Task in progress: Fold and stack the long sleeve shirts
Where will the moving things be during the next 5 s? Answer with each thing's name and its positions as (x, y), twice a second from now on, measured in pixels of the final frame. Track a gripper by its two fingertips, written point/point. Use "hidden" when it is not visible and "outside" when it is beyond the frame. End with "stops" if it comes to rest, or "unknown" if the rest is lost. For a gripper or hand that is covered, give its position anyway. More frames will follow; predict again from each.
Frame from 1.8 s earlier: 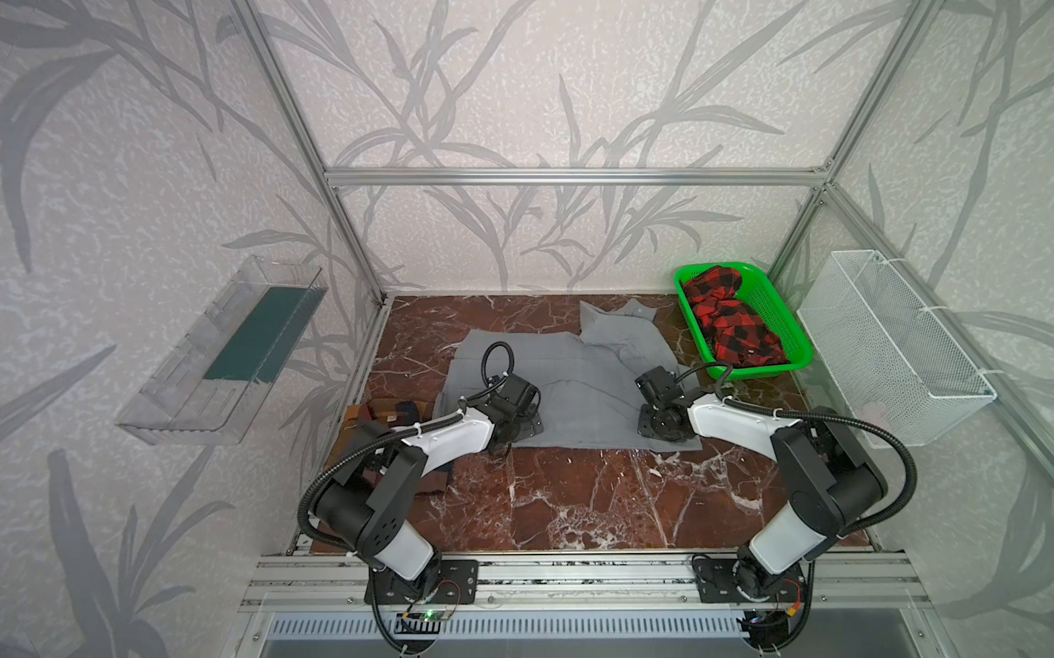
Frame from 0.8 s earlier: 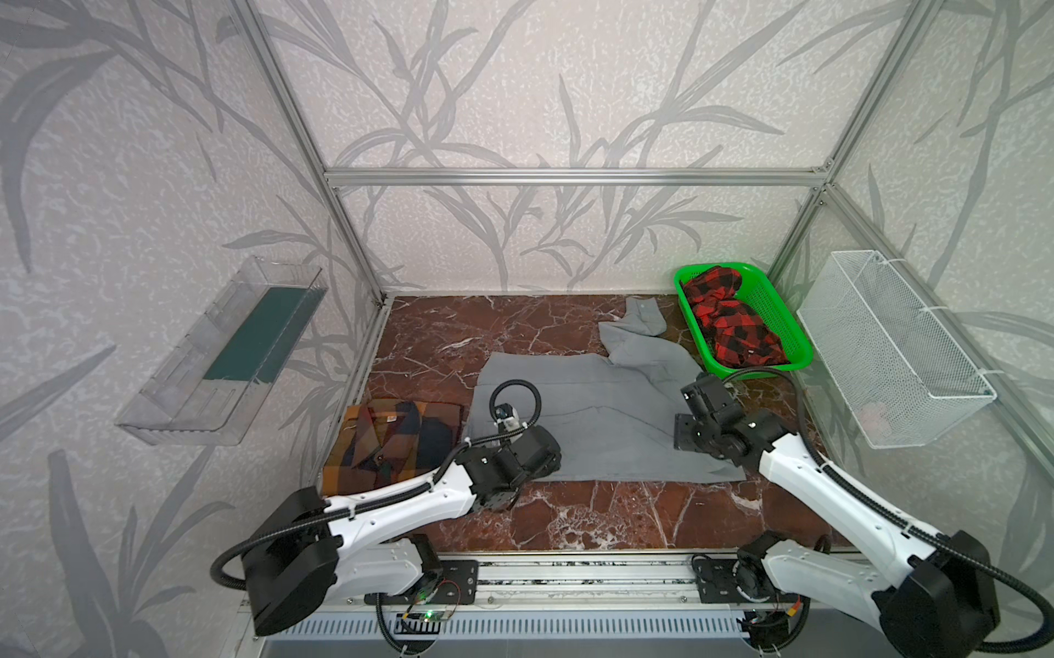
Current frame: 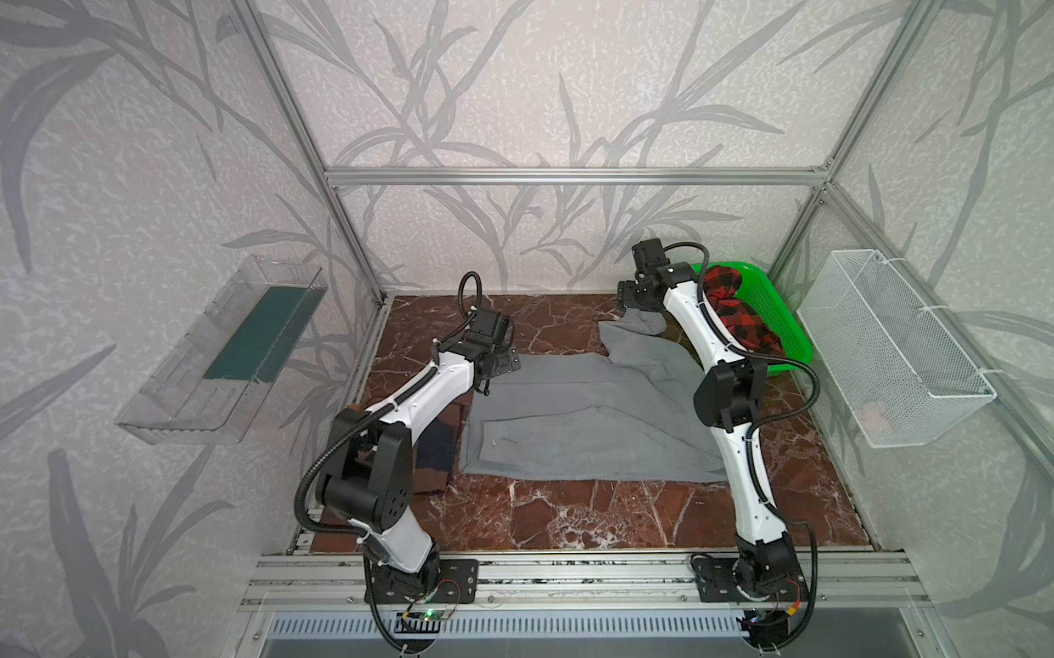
robot's left gripper: (468, 370)/(507, 358) (465, 368)/(502, 358) (466, 369)/(502, 359) (468, 366)/(504, 358) (471, 365)/(505, 357) (477, 363)/(503, 357) (486, 359)/(501, 356) (492, 356)/(493, 355) (486, 359)/(487, 359) (488, 365)/(489, 365) (479, 391)/(480, 390)
robot's right gripper: (622, 300)/(652, 303) (623, 326)/(648, 328) (630, 327)/(634, 327) (629, 316)/(630, 316) (633, 275)/(634, 275) (631, 283)/(632, 283) (632, 275)/(633, 276) (637, 275)/(637, 275) (652, 286)/(653, 286) (671, 315)/(672, 315) (690, 358)/(691, 358)

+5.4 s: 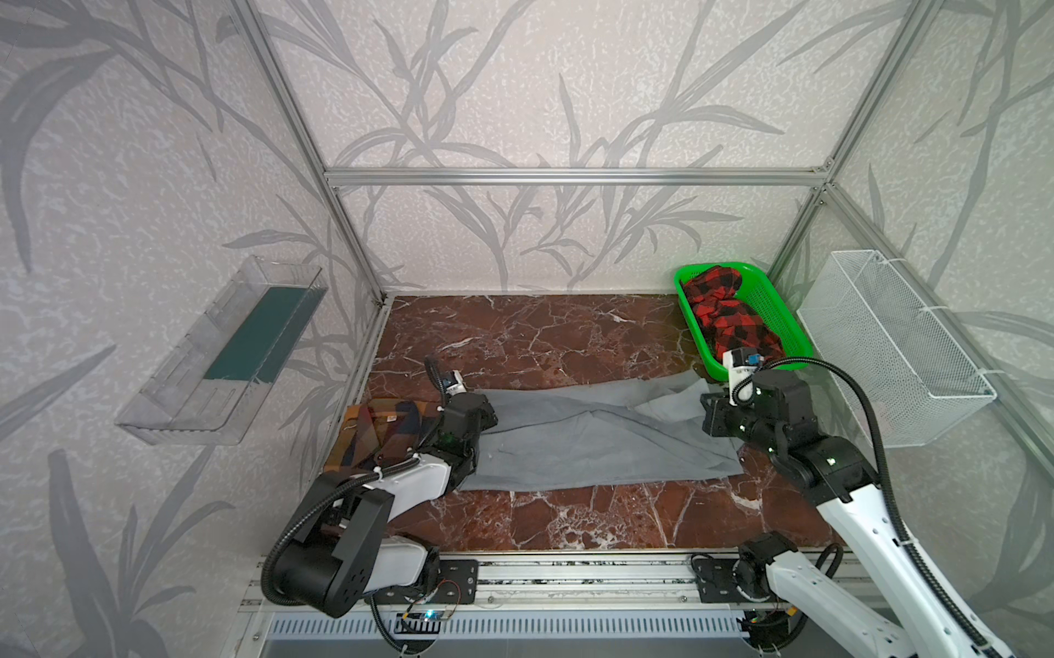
robot's left gripper: (476, 398)/(477, 398) (462, 409)/(476, 402) (459, 416)/(480, 405) (466, 397)/(494, 385) stops
robot's right gripper: (701, 398)/(702, 398) (702, 426)/(703, 426) (658, 461)/(681, 459) (687, 448)/(725, 460) (694, 461)/(711, 468) (697, 452)/(722, 462) (691, 455)/(730, 478) (691, 457)/(716, 474) (696, 454)/(732, 483) (705, 459)/(712, 465) (713, 433)/(714, 433)

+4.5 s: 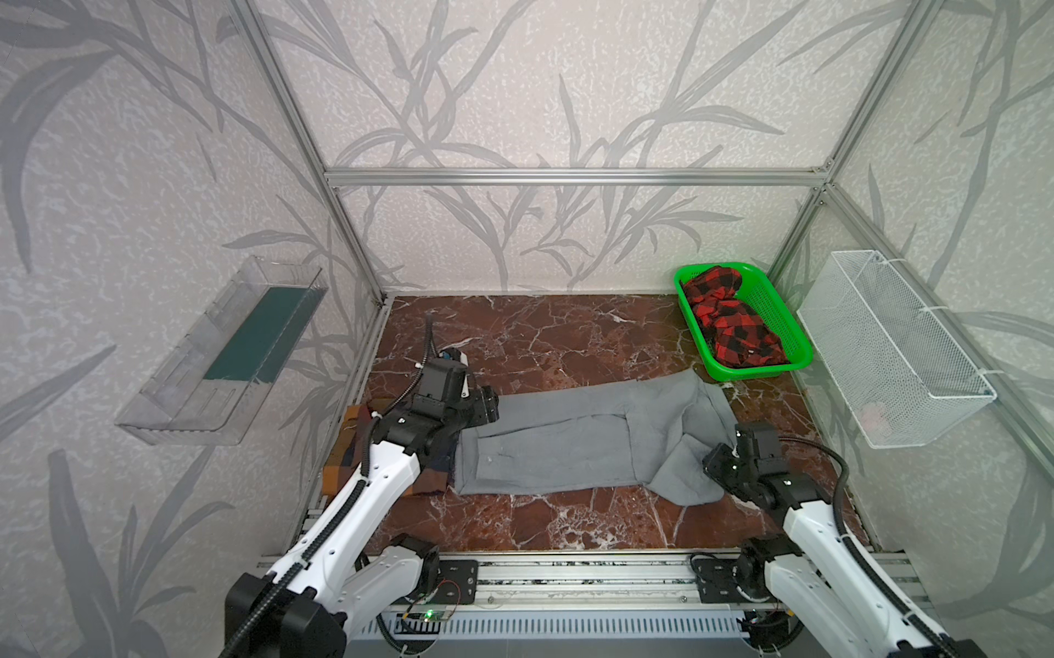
robot's left gripper: (464, 404)/(496, 398) (465, 404)/(497, 398) (474, 403)/(506, 397) (501, 384)/(531, 387) (484, 367)/(522, 374) (450, 373)/(492, 373) (436, 377)/(480, 374) (435, 379)/(479, 376) (433, 380)/(477, 376) (403, 392)/(454, 383) (403, 394)/(453, 384)
robot's right gripper: (704, 460)/(712, 467) (713, 437)/(714, 437) (681, 419)/(682, 418) (643, 404)/(644, 404) (605, 379)/(605, 378) (564, 389)/(565, 388) (535, 405)/(536, 404) (530, 414)/(530, 414) (529, 407)/(544, 396) (506, 430)/(529, 418) (512, 434)/(528, 427)

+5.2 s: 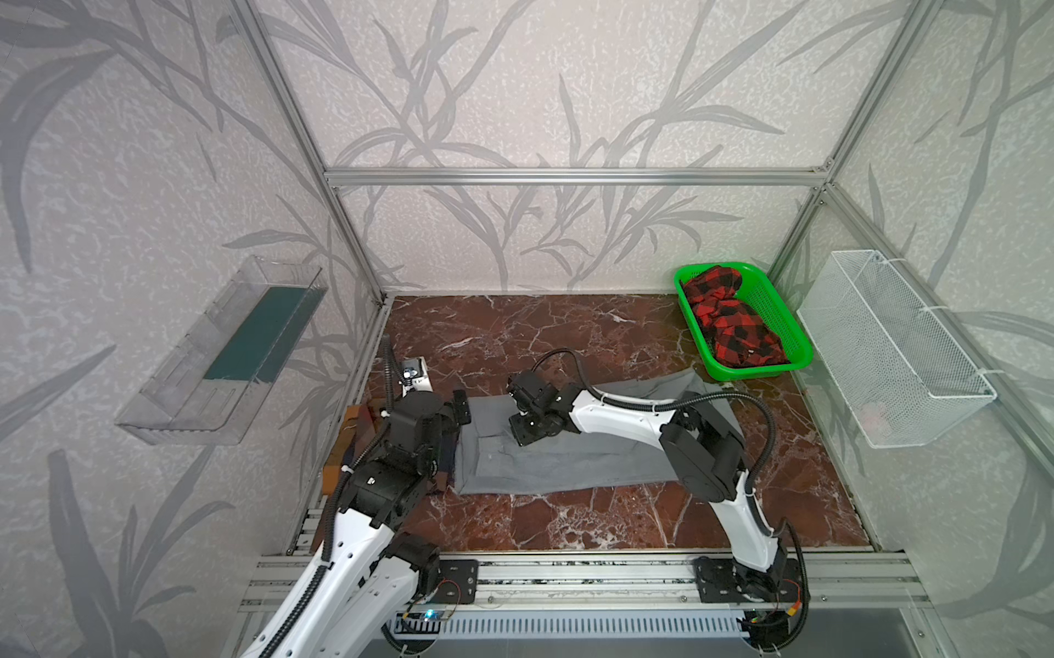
robot's left gripper: (406, 394)/(456, 385) (409, 395)/(457, 386) (412, 397)/(460, 388) (435, 401)/(480, 396) (447, 411)/(489, 402) (455, 422)/(495, 408) (467, 428)/(500, 416) (471, 436)/(503, 423) (468, 439)/(500, 425) (466, 439)/(498, 425) (461, 416)/(497, 403)
robot's right gripper: (516, 432)/(523, 429) (504, 430)/(505, 430) (501, 429)/(518, 422) (602, 356)/(618, 359) (638, 387)/(652, 392) (649, 396)/(664, 403) (666, 376)/(682, 384) (676, 386)/(687, 391) (686, 406)/(687, 407) (694, 427)/(705, 434) (681, 393)/(701, 404)

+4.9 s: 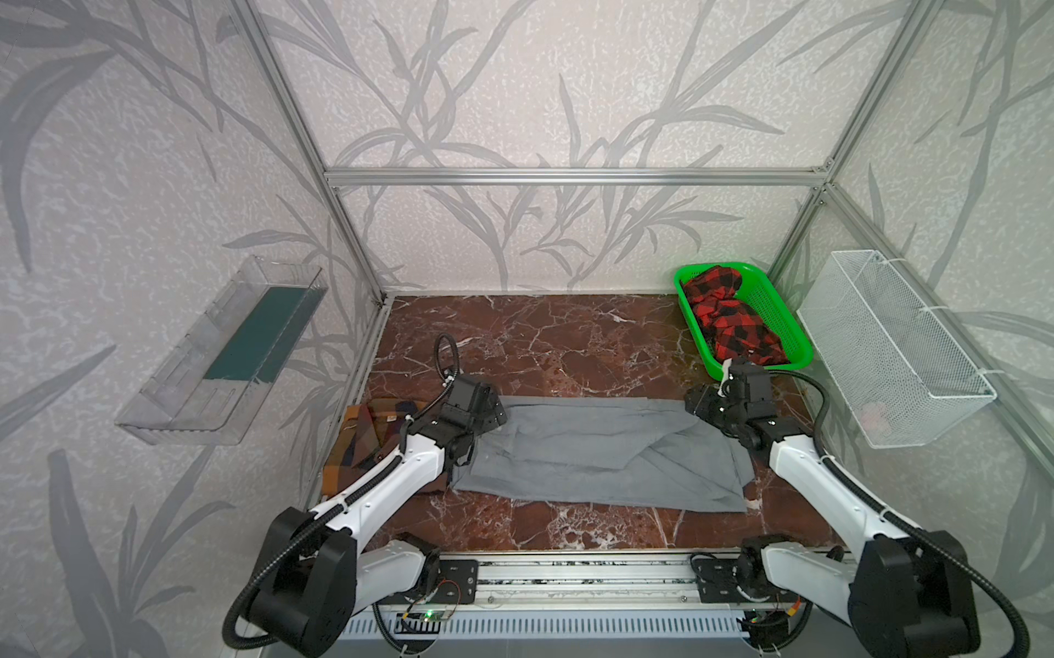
grey long sleeve shirt: (603, 452) (603, 452) (603, 452) (603, 451) (602, 452) (601, 452) (600, 452) (590, 437) (580, 418) (582, 418) (588, 424)
robot's left gripper: (460, 420)/(496, 405) (495, 416)/(525, 412) (510, 416)/(513, 416) (497, 406)/(514, 410) (485, 420)/(507, 424) (481, 416)/(522, 420) (480, 430)/(519, 434) (485, 459)/(525, 457) (494, 477)/(534, 470) (542, 492)/(581, 484) (556, 494)/(597, 483)
robot's right gripper: (685, 394)/(705, 405) (670, 395)/(690, 402) (668, 396)/(688, 402) (666, 401)/(686, 407) (656, 431)/(679, 438) (661, 417)/(677, 423) (659, 436)/(673, 442) (642, 417)/(654, 423) (611, 371)/(622, 375) (599, 356)/(612, 358) (607, 376)/(622, 377)

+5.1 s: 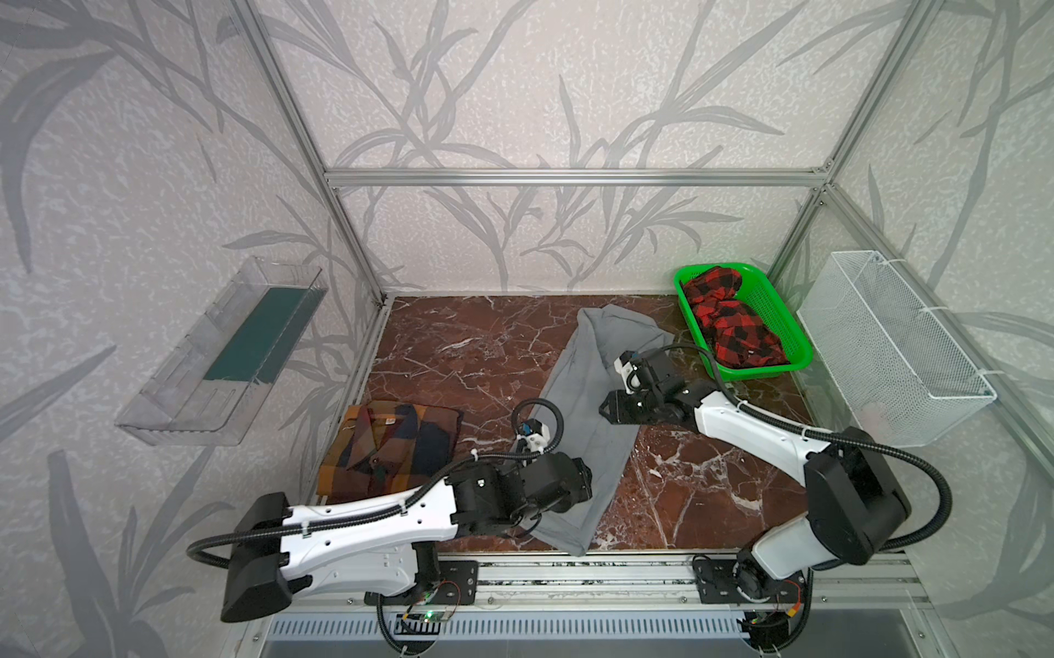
robot's left gripper: (548, 483)/(589, 472) (495, 456)/(538, 447) (487, 456)/(529, 449) (507, 481)/(545, 471) (537, 481)/(564, 473) (547, 484)/(562, 482) (540, 480)/(560, 480) (544, 481)/(560, 484) (555, 481)/(558, 482) (557, 480)/(557, 480) (552, 511)/(553, 510)
robot's right gripper: (600, 408)/(615, 409) (579, 482)/(594, 480) (578, 498)/(594, 496) (636, 487)/(652, 486) (621, 487)/(637, 484) (613, 487)/(627, 484) (610, 484)/(624, 481) (607, 485)/(621, 482) (605, 488)/(619, 484) (599, 492)/(613, 488) (592, 482)/(605, 478)

